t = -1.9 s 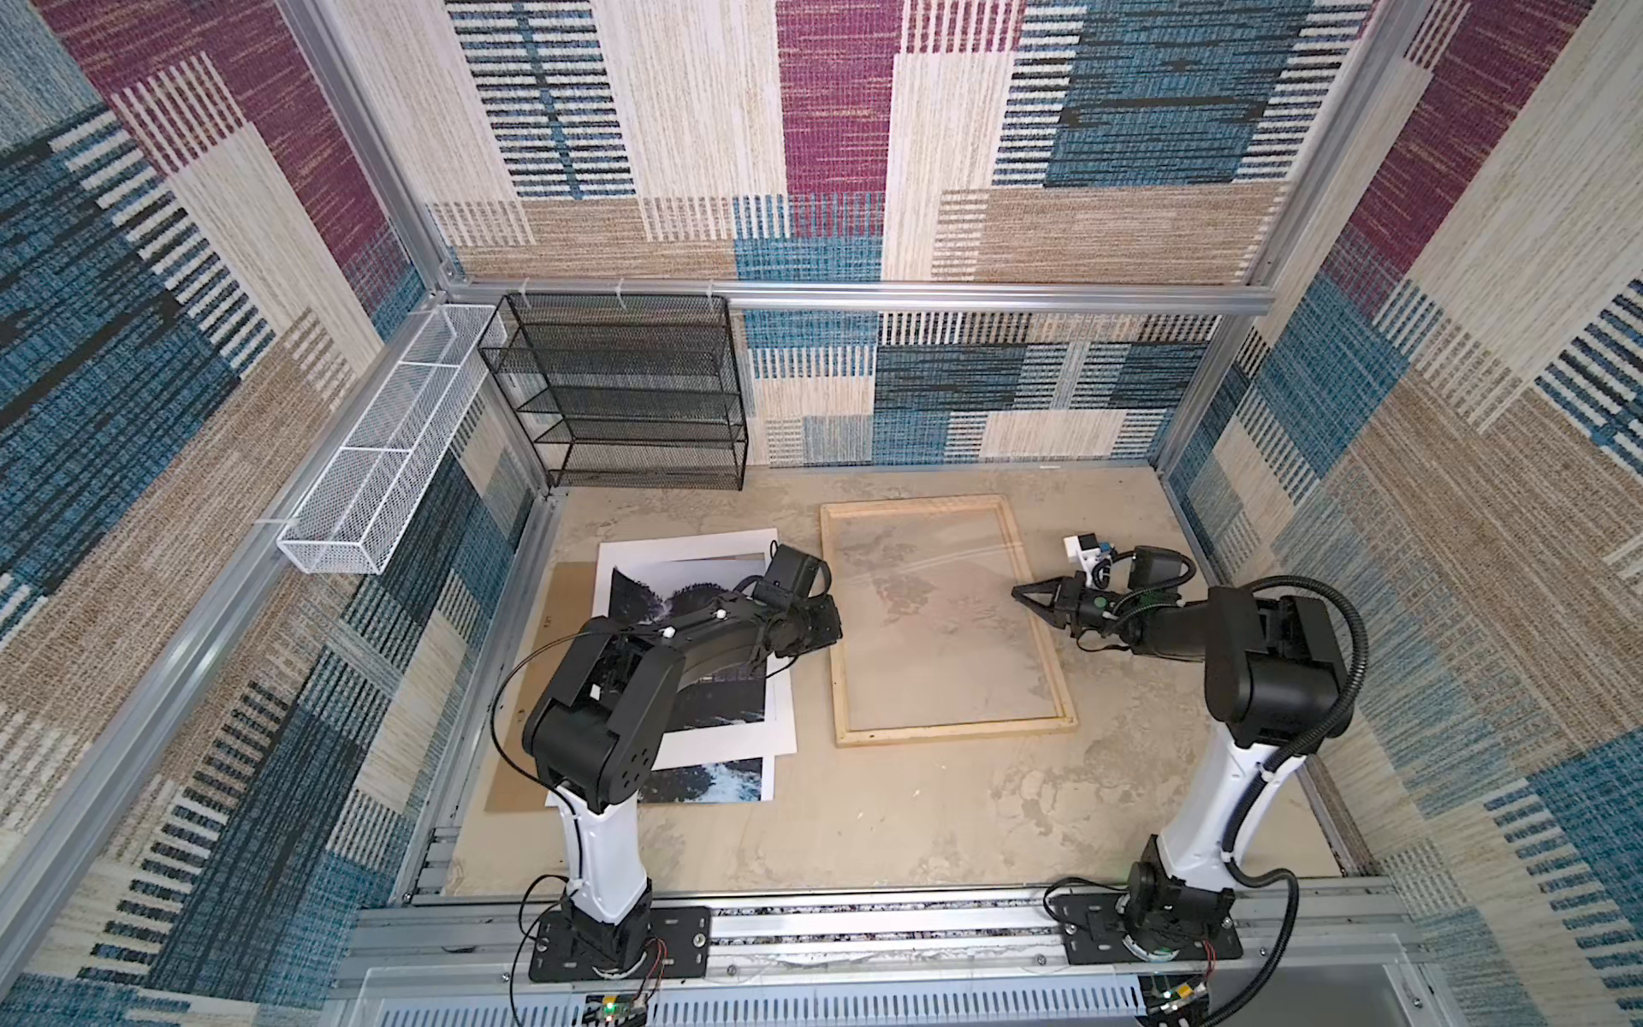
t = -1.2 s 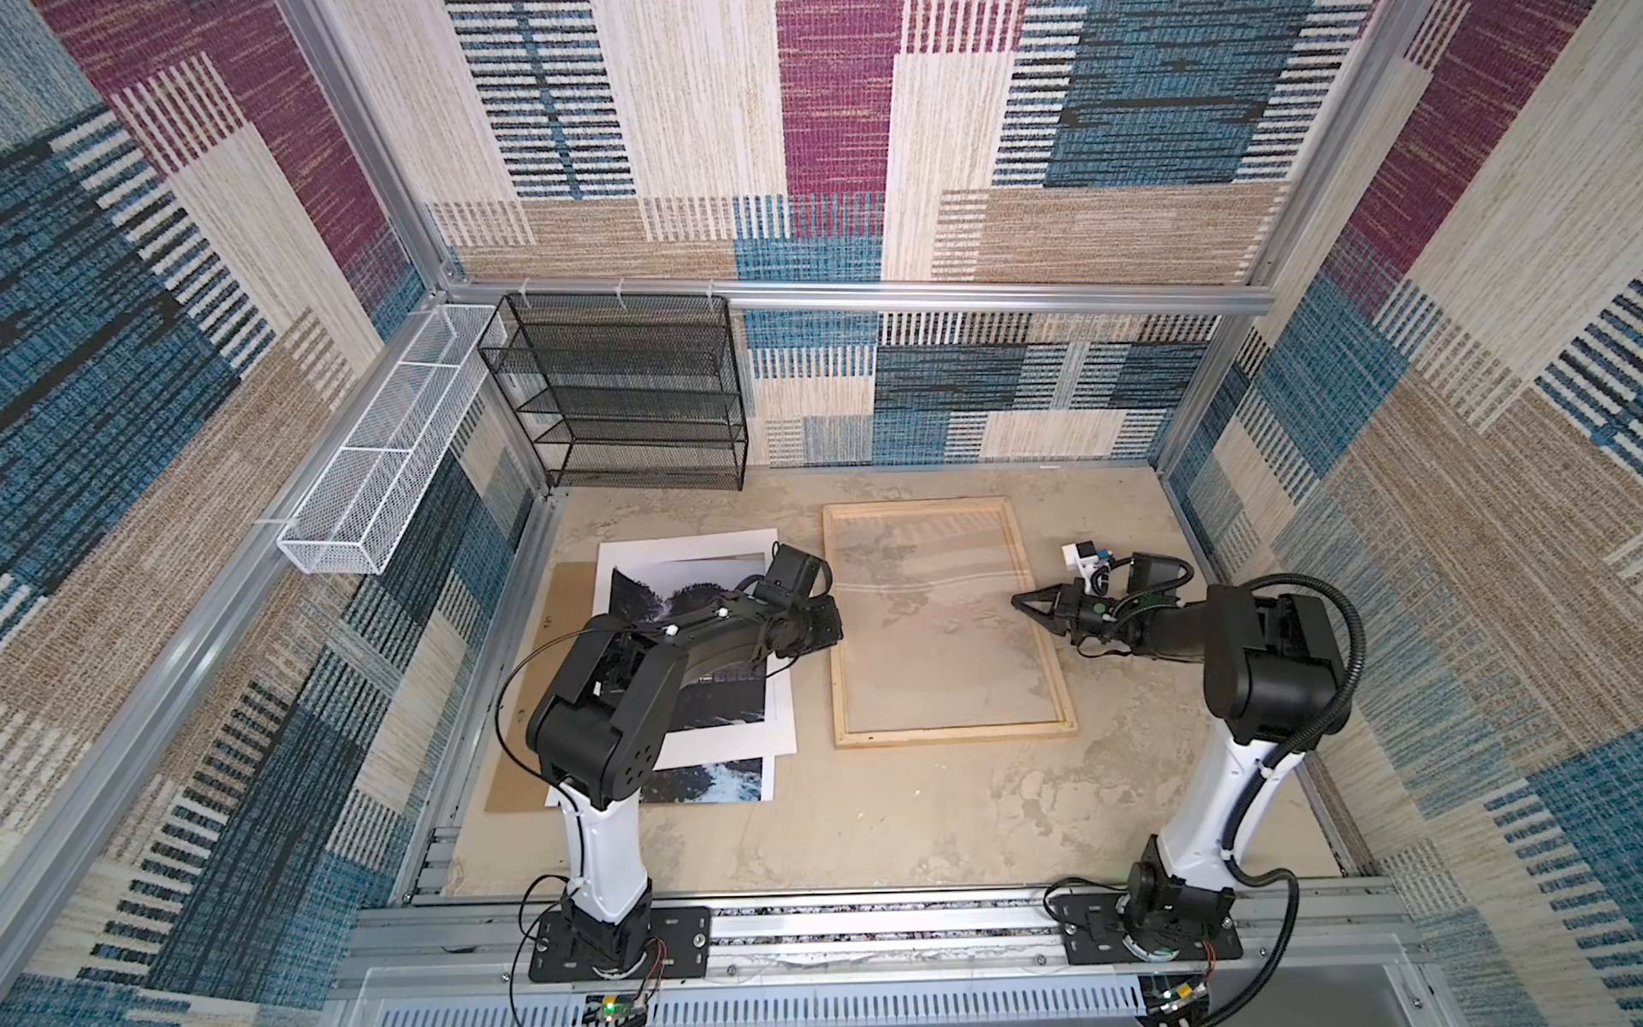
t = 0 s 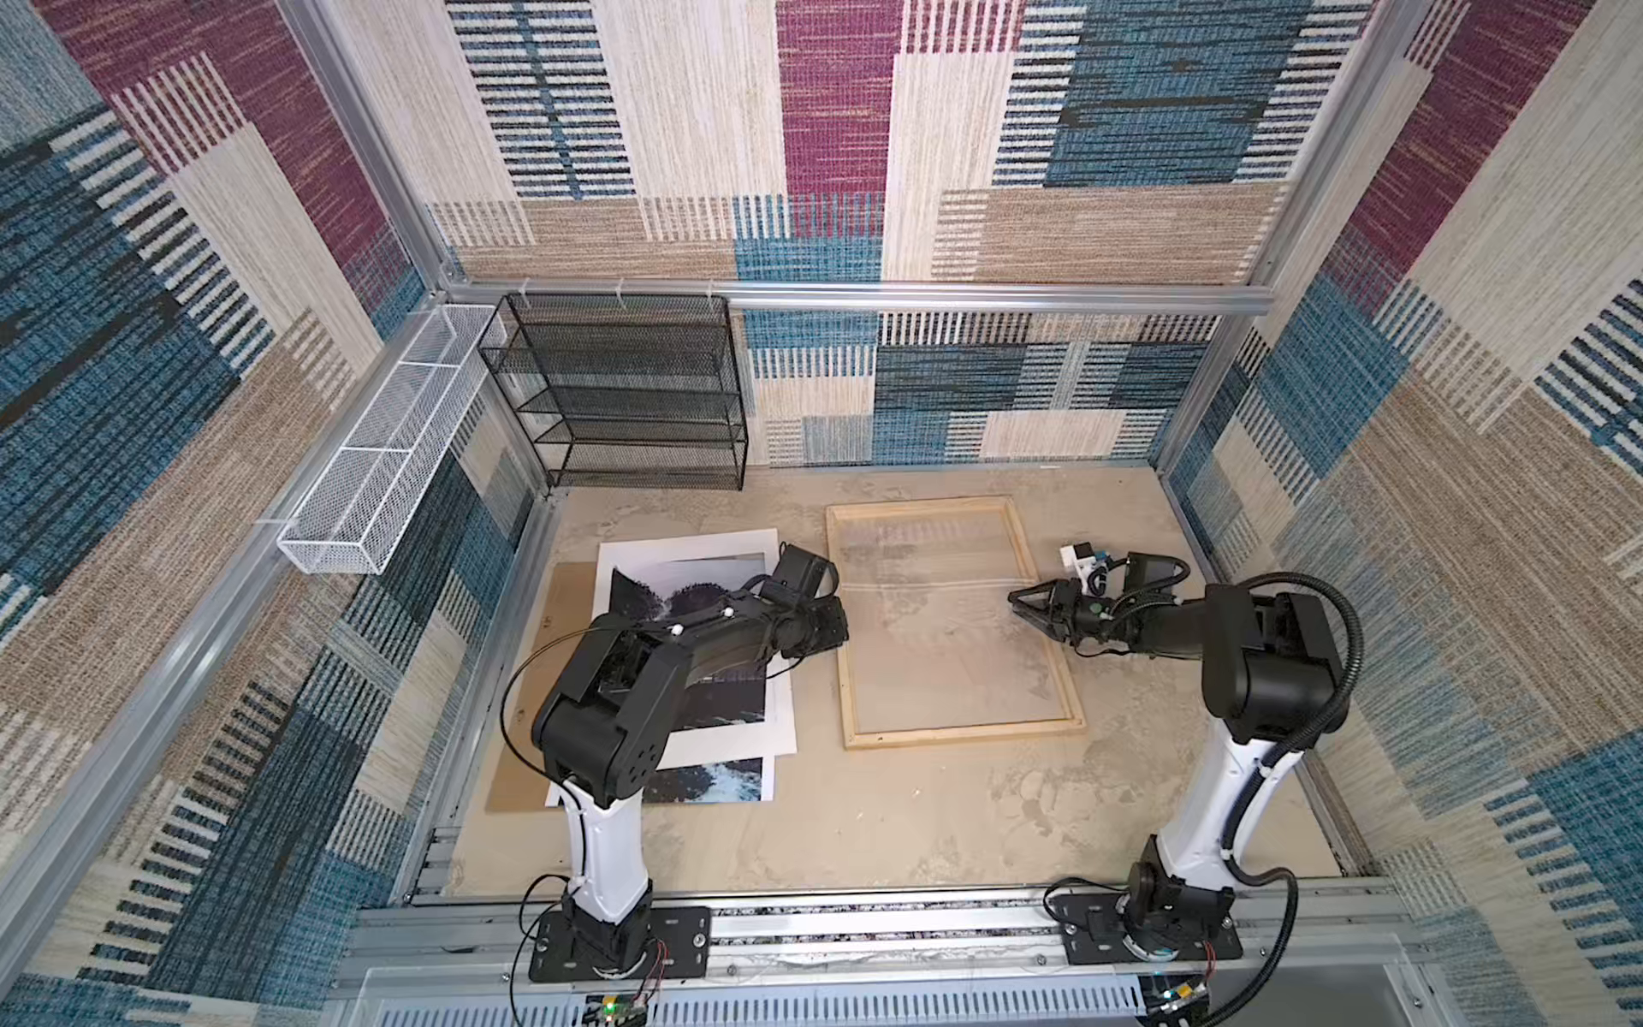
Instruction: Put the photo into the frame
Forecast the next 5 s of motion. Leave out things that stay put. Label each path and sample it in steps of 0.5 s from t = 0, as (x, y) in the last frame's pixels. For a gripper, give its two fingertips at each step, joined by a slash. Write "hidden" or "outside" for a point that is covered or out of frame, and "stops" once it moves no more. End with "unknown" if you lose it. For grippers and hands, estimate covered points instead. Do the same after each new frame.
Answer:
robot's right gripper: (1010, 596)/(1014, 606) (1011, 590)/(1021, 604) (1014, 589)/(1030, 602) (1023, 582)/(1044, 595) (1038, 583)/(1062, 596) (1036, 619)/(1061, 632) (1036, 638)/(1062, 652) (1020, 667)/(1049, 681) (1024, 684)/(1056, 699) (1021, 689)/(1052, 703) (1012, 650)/(1042, 663)

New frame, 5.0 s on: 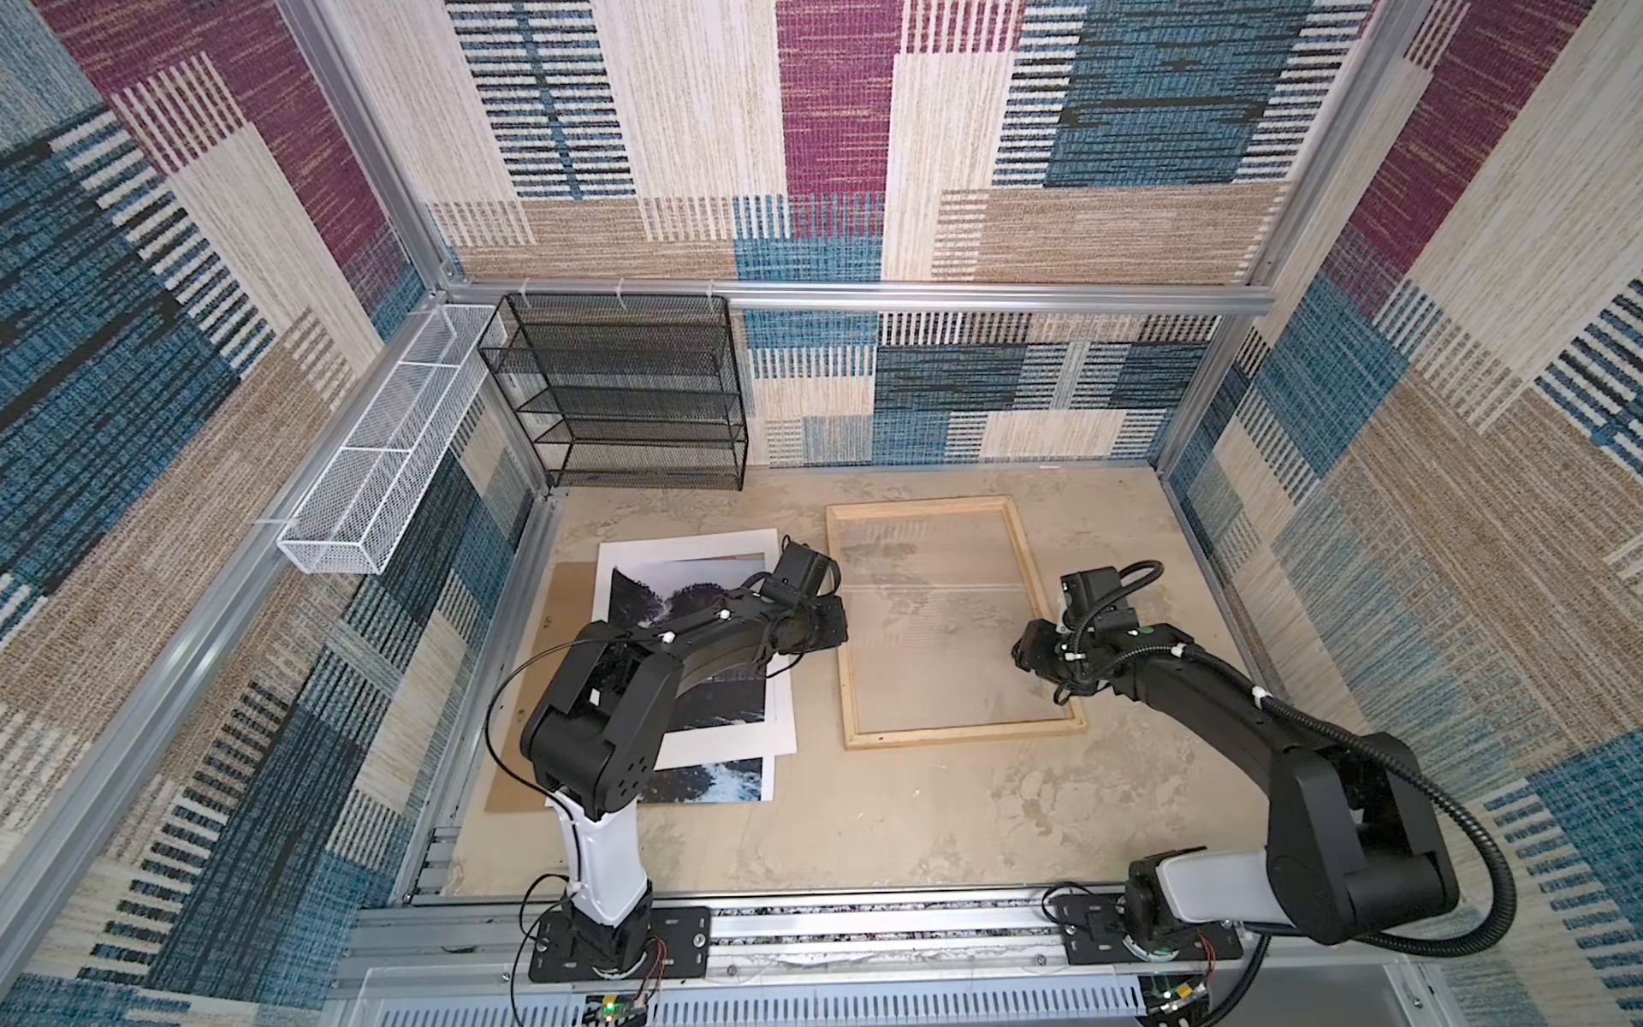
robot's left gripper: (831, 630)/(842, 628) (831, 630)/(842, 628) (831, 630)/(842, 628) (831, 630)/(842, 628) (831, 630)/(842, 628) (832, 629)/(842, 627) (818, 622)/(837, 618) (729, 665)/(752, 657) (717, 708)/(738, 699) (731, 711)/(748, 702) (736, 707)/(751, 699)
robot's right gripper: (1013, 652)/(1044, 666) (975, 644)/(1004, 652) (958, 656)/(987, 663) (956, 655)/(984, 662) (942, 636)/(970, 642) (932, 641)/(959, 646) (923, 598)/(949, 603) (815, 600)/(839, 601) (776, 656)/(802, 655) (773, 674)/(800, 676) (766, 681)/(791, 686)

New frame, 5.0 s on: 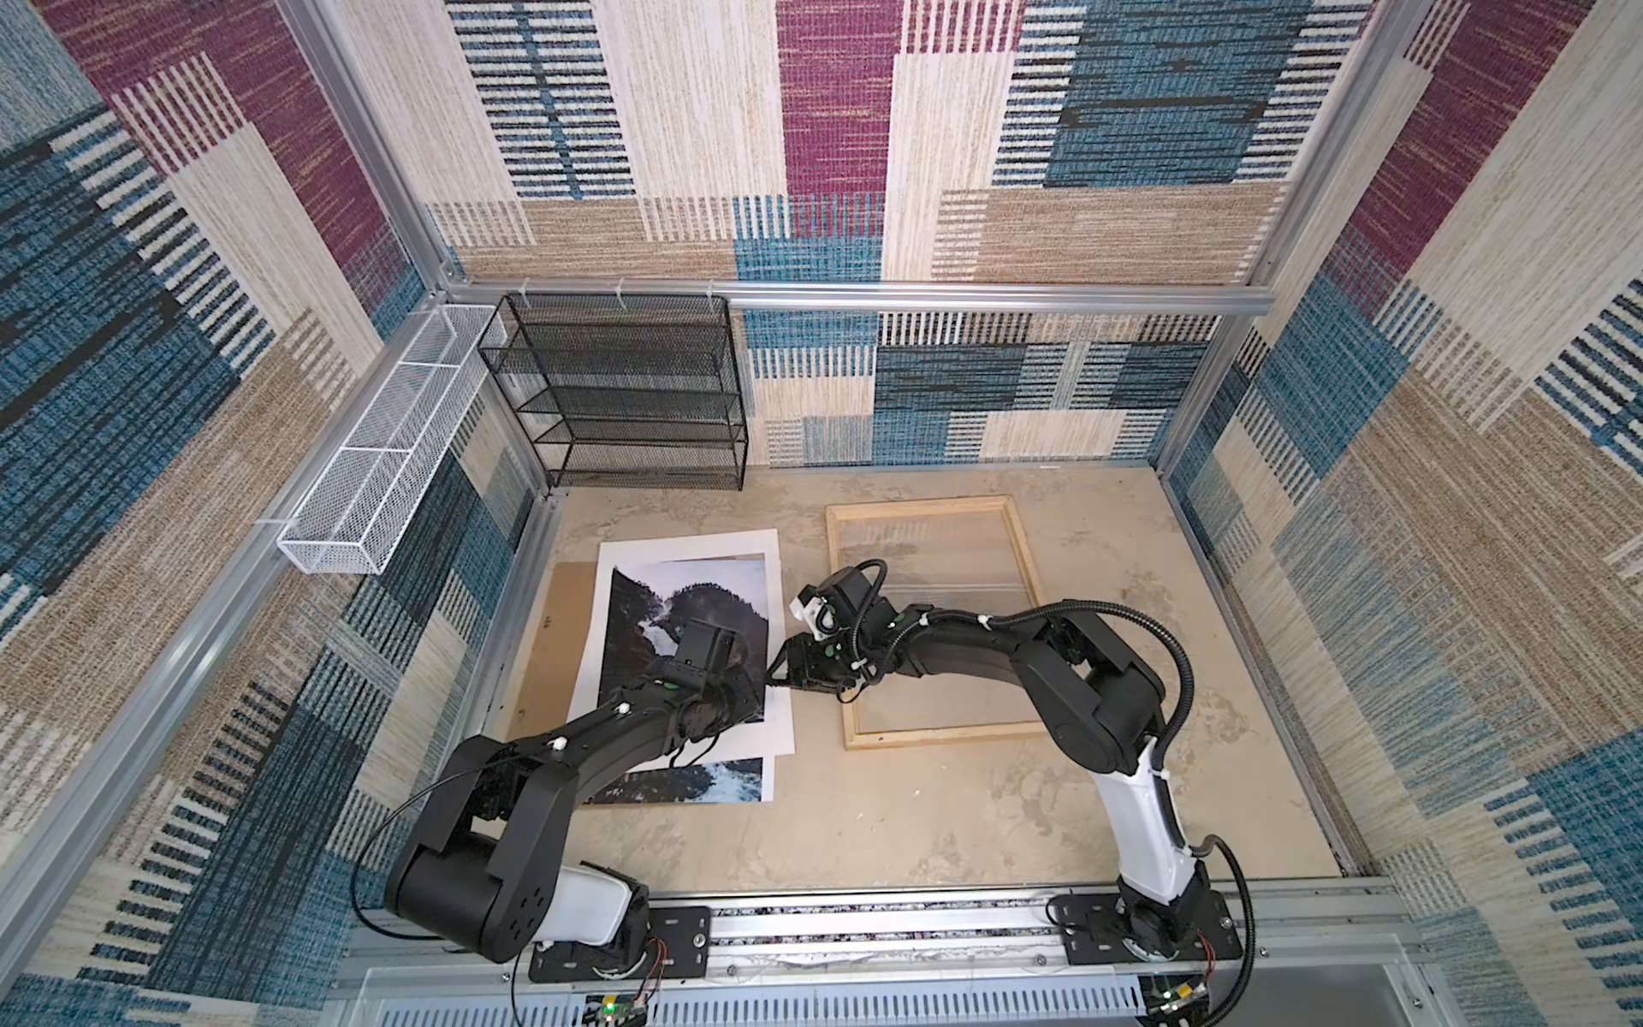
robot's left gripper: (736, 707)/(751, 699) (739, 709)/(752, 702) (751, 709)/(763, 703) (759, 702)/(769, 697) (766, 701)/(775, 697) (737, 698)/(755, 688) (699, 740)/(718, 730) (708, 735)/(724, 727) stops

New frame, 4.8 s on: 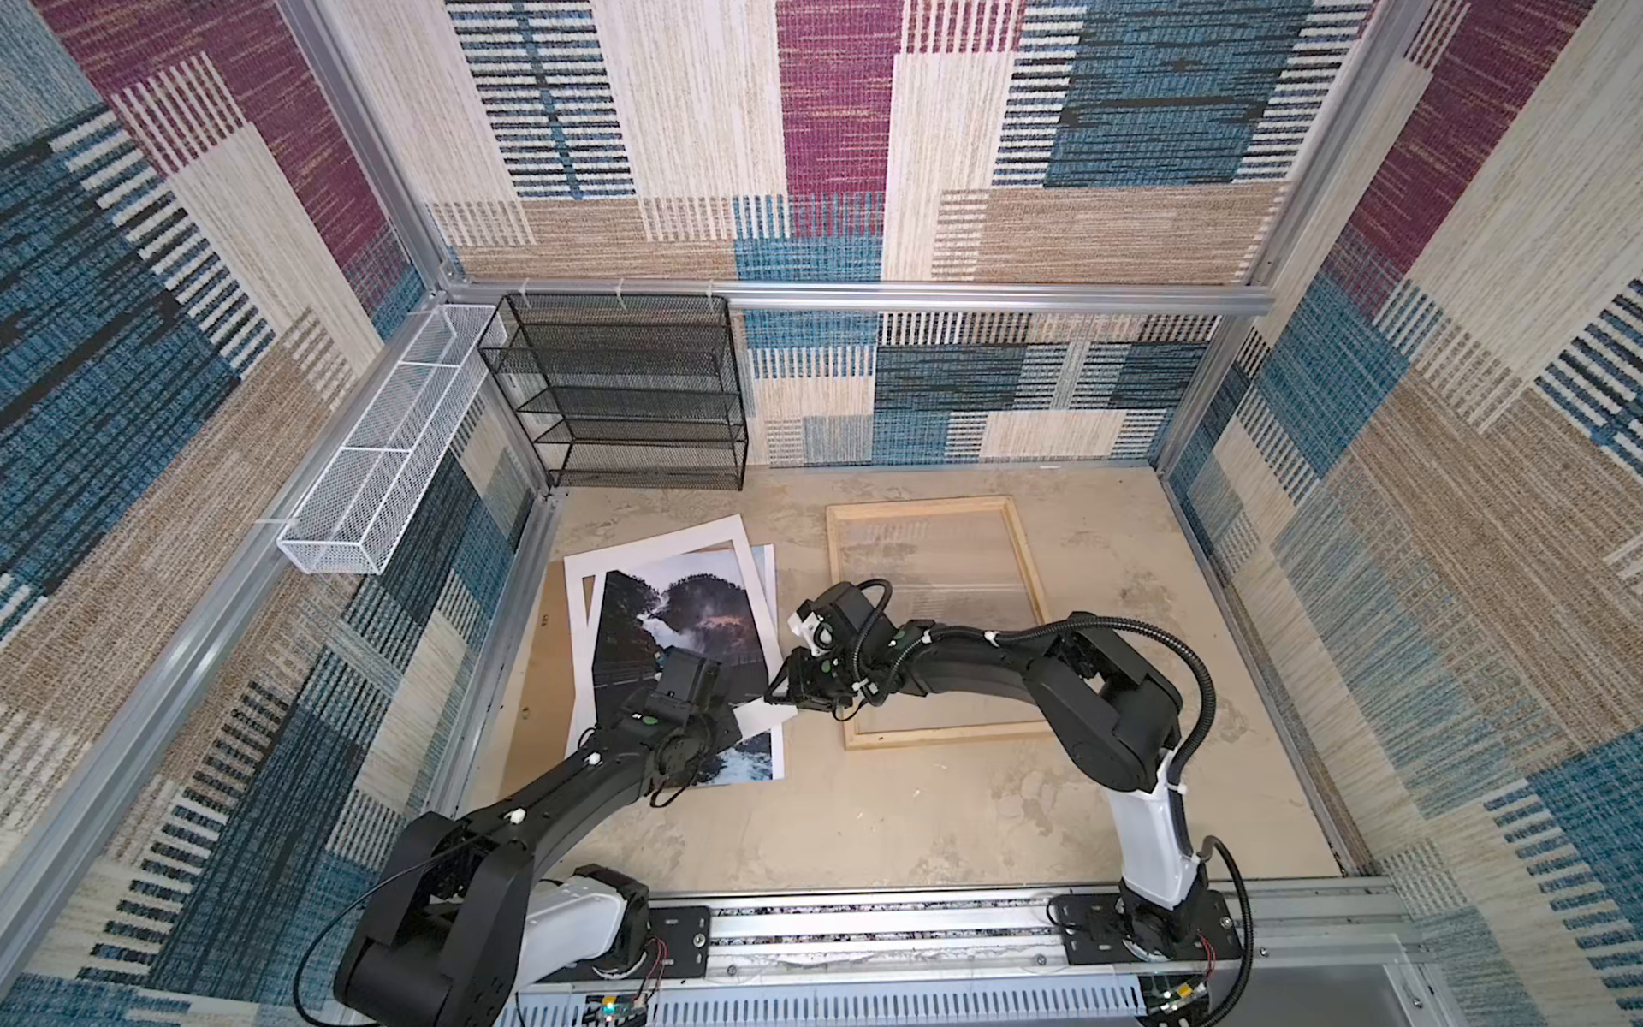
white mat border: (670, 637) (675, 629) (691, 624) (712, 613) (754, 599) (772, 596) (789, 594) (798, 593) (796, 591) (804, 588) (801, 567)
robot's left gripper: (711, 734)/(727, 726) (702, 719)/(727, 706) (668, 735)/(702, 716) (650, 748)/(684, 725) (647, 744)/(685, 719) (677, 719)/(712, 697) (692, 713)/(724, 693) (707, 693)/(733, 678) (711, 682)/(725, 673) (724, 675)/(725, 675) (733, 664)/(734, 664)
robot's right gripper: (765, 698)/(780, 702) (780, 677)/(781, 677) (789, 668)/(790, 668) (808, 659)/(808, 659) (846, 641)/(847, 641) (889, 650)/(890, 650) (896, 655)/(897, 655) (897, 655)/(898, 655) (897, 651)/(897, 651) (897, 645)/(898, 645) (898, 626)/(898, 626)

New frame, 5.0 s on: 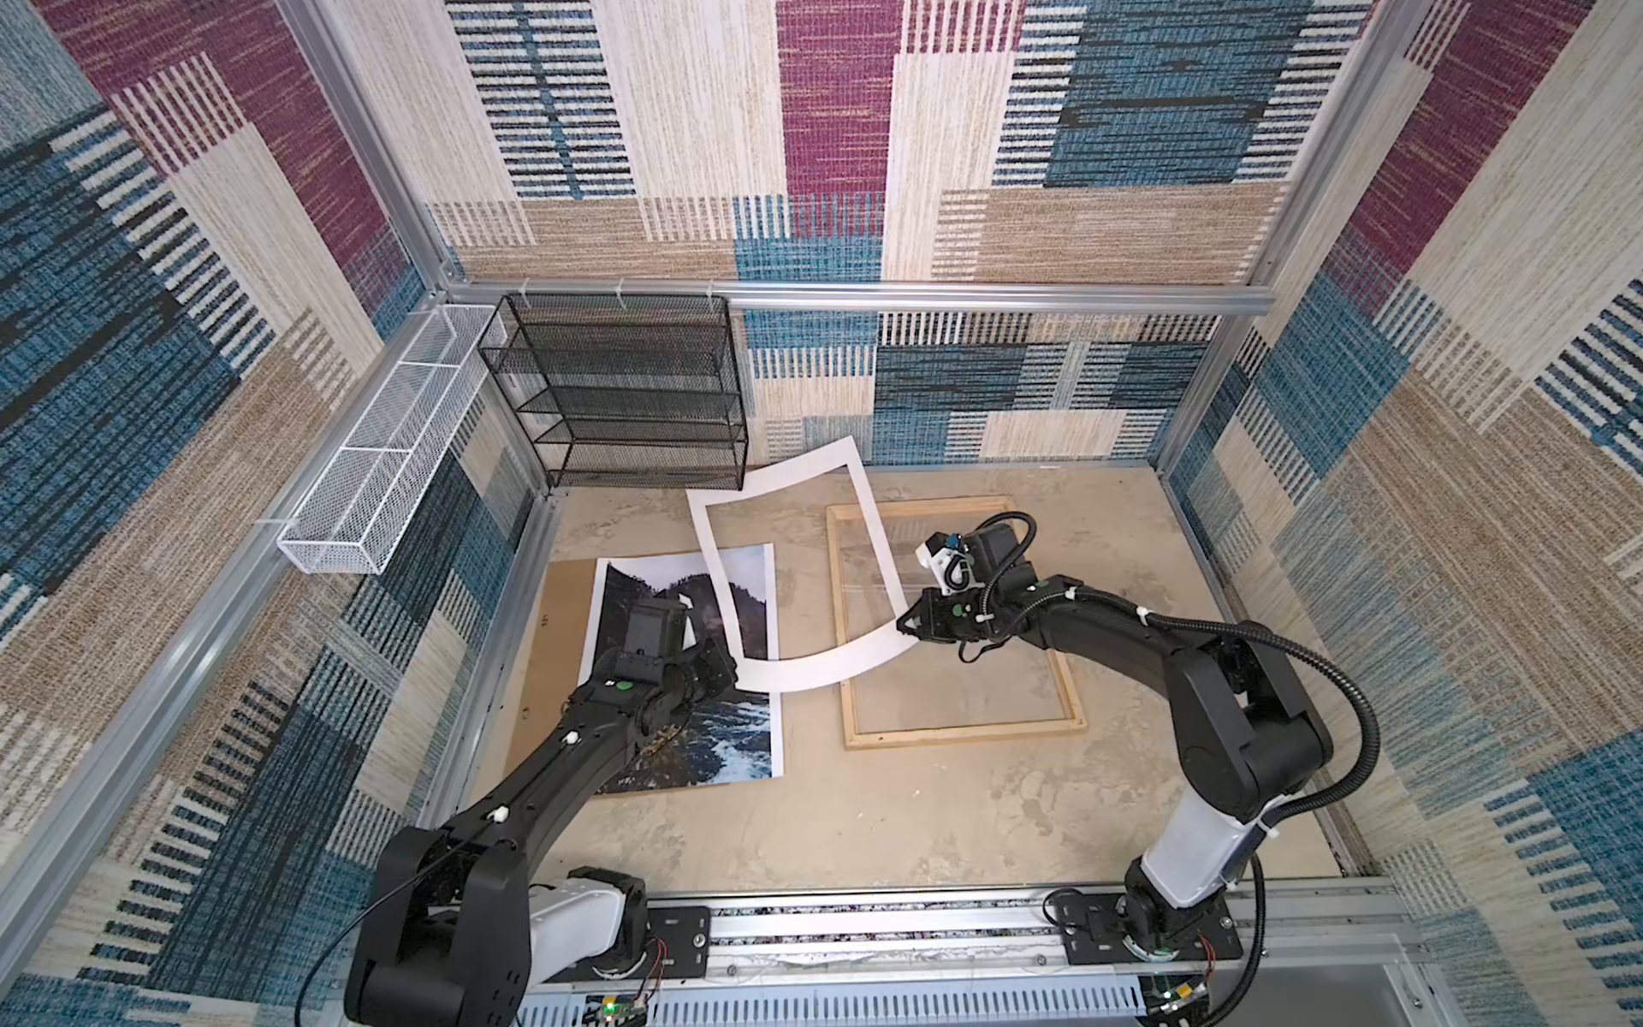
white mat border: (801, 567) (831, 570) (878, 575) (910, 582) (932, 594) (940, 605) stops
robot's left gripper: (733, 664)/(734, 664) (754, 665)/(755, 664) (799, 663)/(799, 663) (838, 669)/(839, 669) (850, 693)/(851, 693) (855, 699)/(855, 699) (858, 704)/(859, 704) stops
robot's right gripper: (898, 626)/(898, 626) (925, 629)/(926, 629) (969, 637)/(969, 637) (1011, 646)/(1012, 647) (1027, 664)/(1028, 665) (1036, 682)/(1037, 682) (1031, 680)/(1053, 691) (1045, 665)/(1082, 685) (1055, 649)/(1095, 672) stops

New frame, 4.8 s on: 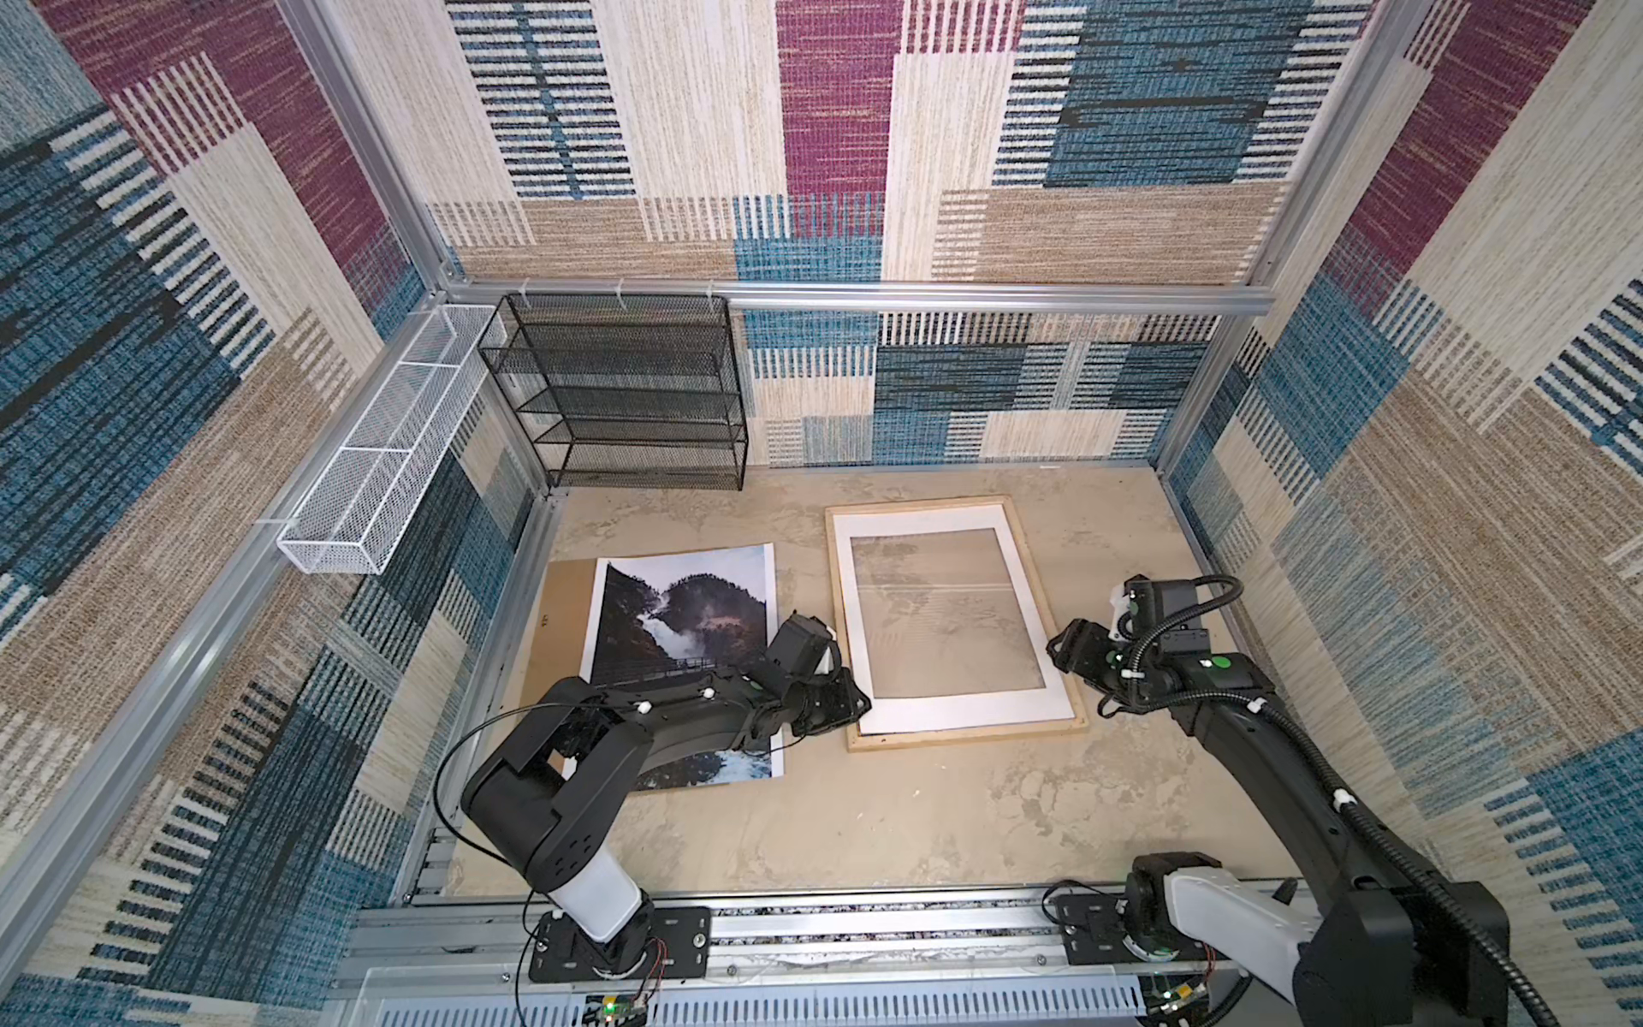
robot's left gripper: (857, 708)/(869, 704) (854, 701)/(868, 696) (841, 688)/(858, 683) (826, 641)/(843, 639) (835, 639)/(850, 639) (837, 644)/(850, 644) (841, 642)/(849, 642) (834, 651)/(842, 651) (823, 659)/(840, 657) (795, 641)/(817, 638) (705, 695)/(726, 690)
robot's right gripper: (1049, 646)/(1088, 669) (1046, 644)/(1084, 666) (1036, 639)/(1072, 660) (1028, 594)/(1061, 613) (1020, 591)/(1052, 609) (1019, 589)/(1051, 607) (1019, 588)/(1051, 607) (1019, 586)/(1051, 604) (1016, 587)/(1047, 605) (999, 586)/(1029, 602) (837, 590)/(865, 597)

